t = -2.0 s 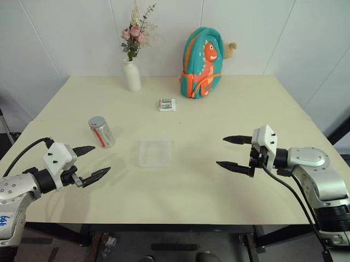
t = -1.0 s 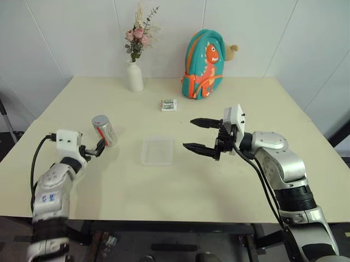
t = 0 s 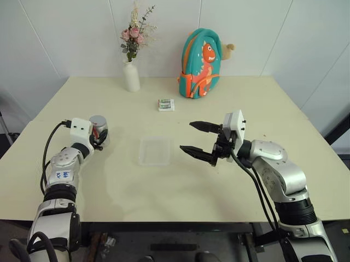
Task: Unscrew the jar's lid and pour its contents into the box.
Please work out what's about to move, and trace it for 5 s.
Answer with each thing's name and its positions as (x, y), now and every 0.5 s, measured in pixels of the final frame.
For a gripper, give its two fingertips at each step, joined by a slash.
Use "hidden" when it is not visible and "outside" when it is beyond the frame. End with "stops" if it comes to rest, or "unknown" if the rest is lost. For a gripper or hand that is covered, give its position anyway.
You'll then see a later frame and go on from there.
silver jar with red stripe: (101, 132) (116, 135) (137, 140) (157, 145) (163, 154) (170, 165) (166, 162) (161, 159) (158, 157) (156, 157) (159, 158)
gray lid with red mark: (97, 121) (114, 123) (135, 126) (156, 129) (162, 140) (170, 152) (165, 149) (161, 145) (157, 144) (155, 143) (158, 144)
left gripper: (107, 129)/(92, 126) (124, 134)/(111, 129) (145, 140)/(136, 132) (166, 146)/(161, 135) (171, 158)/(167, 143) (178, 173)/(175, 153) (174, 168)/(170, 151) (170, 164)/(166, 148) (166, 162)/(162, 147) stops
right gripper: (179, 147)/(189, 124) (170, 144)/(180, 123) (159, 140)/(168, 123) (148, 137)/(156, 122) (155, 154)/(157, 132) (164, 176)/(157, 145) (154, 165)/(153, 137) (143, 154)/(149, 129) (167, 152)/(169, 128) (172, 154)/(171, 130) (149, 154)/(152, 128)

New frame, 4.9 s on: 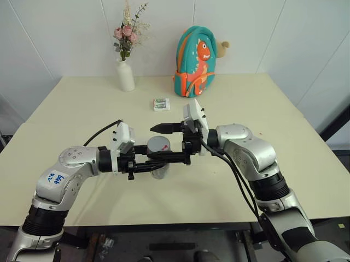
right gripper: (147, 156)/(150, 129) (158, 150)/(160, 124) (178, 137)/(180, 117) (149, 159)/(150, 133) (152, 153)/(155, 130) (171, 149)/(173, 128) (160, 144)/(162, 123) (148, 150)/(150, 126) (158, 144)/(160, 122) (159, 146)/(160, 123) (156, 150)/(157, 126)

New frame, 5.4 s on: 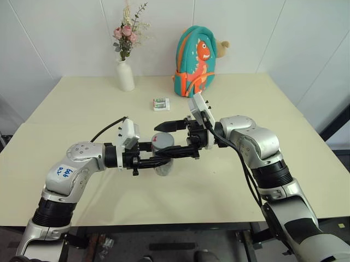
silver jar with red stripe: (164, 156) (162, 156) (159, 157) (154, 153) (155, 150) (143, 139) (132, 129) (133, 114) (141, 105) (134, 110) (96, 123)
gray lid with red mark: (163, 141) (161, 136) (180, 91) (229, 136) (225, 149) hidden hidden hidden hidden hidden hidden
left gripper: (171, 160)/(167, 146) (170, 160)/(166, 146) (168, 162)/(164, 148) (163, 157)/(159, 144) (164, 154)/(159, 141) (152, 143)/(144, 131) (140, 132)/(129, 120) (142, 114)/(129, 110) (150, 104)/(138, 107) (140, 107)/(131, 113) (102, 119)/(89, 121)
right gripper: (154, 153)/(154, 129) (153, 144)/(153, 126) (171, 95)/(175, 85) (219, 136)/(230, 128) (216, 148)/(229, 140) (203, 150)/(214, 136) (190, 151)/(198, 132) (183, 152)/(189, 130) (184, 150)/(191, 130) (183, 148)/(191, 129) (183, 152)/(191, 132)

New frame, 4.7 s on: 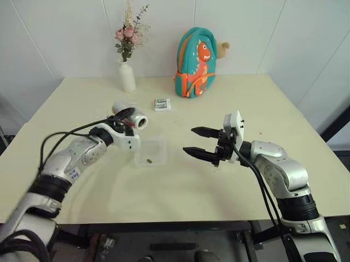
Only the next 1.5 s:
silver jar with red stripe: (130, 114) (74, 129) (71, 137) (71, 137)
left gripper: (135, 109)/(127, 117) (80, 126)/(65, 124) (83, 137)/(63, 134) (77, 152)/(49, 150)
right gripper: (183, 148)/(191, 129) (183, 154)/(190, 133) (183, 162)/(188, 139) (185, 164)/(191, 141)

